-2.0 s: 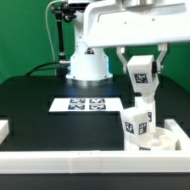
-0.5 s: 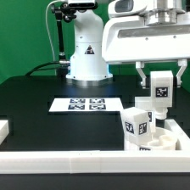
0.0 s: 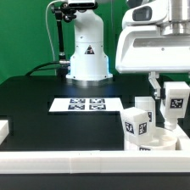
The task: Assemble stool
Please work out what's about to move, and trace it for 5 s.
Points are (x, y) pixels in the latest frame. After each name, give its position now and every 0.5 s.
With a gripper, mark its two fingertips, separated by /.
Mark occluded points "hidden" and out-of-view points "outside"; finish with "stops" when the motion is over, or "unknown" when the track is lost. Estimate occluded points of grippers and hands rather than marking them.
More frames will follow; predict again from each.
white stool leg: (175, 104) (174, 107) (173, 111) (172, 115) (171, 119) (174, 119) stops
gripper: (165, 98)/(185, 98) (165, 102)/(185, 102) (165, 111)/(184, 111) (164, 113)/(183, 113) (162, 116)/(181, 116) (162, 117)/(183, 117) (153, 112)/(188, 111) (151, 100)/(188, 100) (149, 102)/(186, 102) (144, 96)/(181, 97) (162, 100)/outside

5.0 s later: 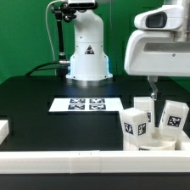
white stool leg: (173, 120) (173, 120) (172, 120) (172, 120) (169, 120) (168, 121) (168, 121) (169, 121) (168, 121) stops
gripper: (162, 100)/outside (159, 106)/outside (161, 108)/(186, 109) (164, 108)/(184, 109) (161, 107)/(179, 110) (163, 106)/(177, 111) (166, 106)/(174, 112) (171, 107)/(172, 113) (172, 107)/(171, 113) (173, 102)/(174, 111) (174, 94)/(183, 103)

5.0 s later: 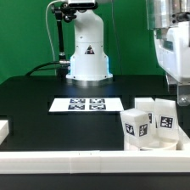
white stool leg: (167, 121) (167, 121) (167, 121) (167, 121) (167, 121) (167, 121) (167, 121) (166, 121) (165, 121) (162, 121) (158, 121)
white stool leg: (137, 128) (137, 128) (137, 128) (137, 128) (137, 128) (137, 128) (137, 128) (136, 128) (133, 128) (129, 127) (124, 124)
round white stool seat: (151, 144) (151, 144) (151, 144) (151, 144) (151, 144) (151, 144) (151, 144) (150, 144) (149, 144) (147, 143) (143, 142)
gripper: (174, 94)/(183, 103) (164, 95)/outside (159, 96)/outside (155, 97)/outside (156, 99)/outside (161, 101)/(183, 96) (170, 105)/(177, 97) (168, 114)/(175, 106) (167, 113)/(172, 109) (160, 114)/(171, 110) (152, 113)/(169, 112)

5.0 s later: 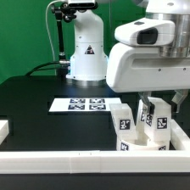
white stool leg: (158, 121) (158, 122) (158, 123) (160, 125) (159, 126) (162, 127) (164, 127) (169, 128) stops
white stool leg: (124, 124) (126, 121) (128, 120) (130, 121) (131, 121) (131, 123) (131, 124) stops
white stool leg: (148, 116) (154, 115) (161, 116) (165, 117) (168, 119) (167, 119) (165, 119) (160, 119) stops
round white stool seat: (143, 142) (145, 140) (148, 140) (151, 142) (152, 143) stops
gripper: (152, 113)/(169, 112) (151, 112)/(171, 113) (152, 112)/(170, 115) (152, 113)/(166, 117) (154, 113)/(163, 118) (160, 114)/(163, 120) (164, 114)/(162, 120) (166, 111)/(164, 121) (172, 104)/(179, 115) (165, 104)/(188, 113) (169, 108)/outside

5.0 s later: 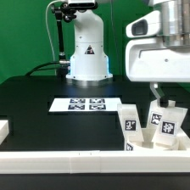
white stool leg: (169, 128) (168, 128) (168, 128) (168, 128) (168, 128) (168, 129) (167, 129) (160, 130) (155, 131) stops
white stool leg: (130, 125) (130, 125) (130, 125) (130, 125) (130, 125) (130, 125) (129, 124) (129, 122) (131, 121) stops
white stool leg: (160, 119) (160, 119) (160, 119) (160, 119) (160, 119) (160, 119) (161, 118) (165, 119) (170, 120) stops
gripper: (169, 108)/outside (165, 110)/outside (166, 111)/outside (162, 115)/(185, 109) (158, 119)/(179, 112) (158, 123)/(172, 118) (156, 122)/(170, 119) (145, 122)/(165, 121) (146, 122)/(167, 123) (149, 121)/(167, 124) (152, 120)/(166, 124)

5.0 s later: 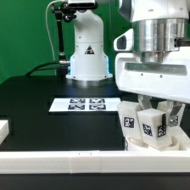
white stool leg: (154, 130) (157, 129) (161, 129) (164, 128) stops
white stool leg: (131, 122) (132, 123) (133, 125) (133, 126) (132, 127) stops
white stool leg: (170, 120) (165, 119) (160, 118) (155, 118) stops
gripper: (152, 120)/(166, 124) (162, 119)/(169, 125) (169, 120)/(166, 126) (173, 120)/(168, 126) (178, 110)/(174, 119) (174, 104)/(183, 108) (166, 103)/outside (158, 105)/outside (159, 108)/outside (159, 109)/(188, 104) (161, 115)/(176, 108)

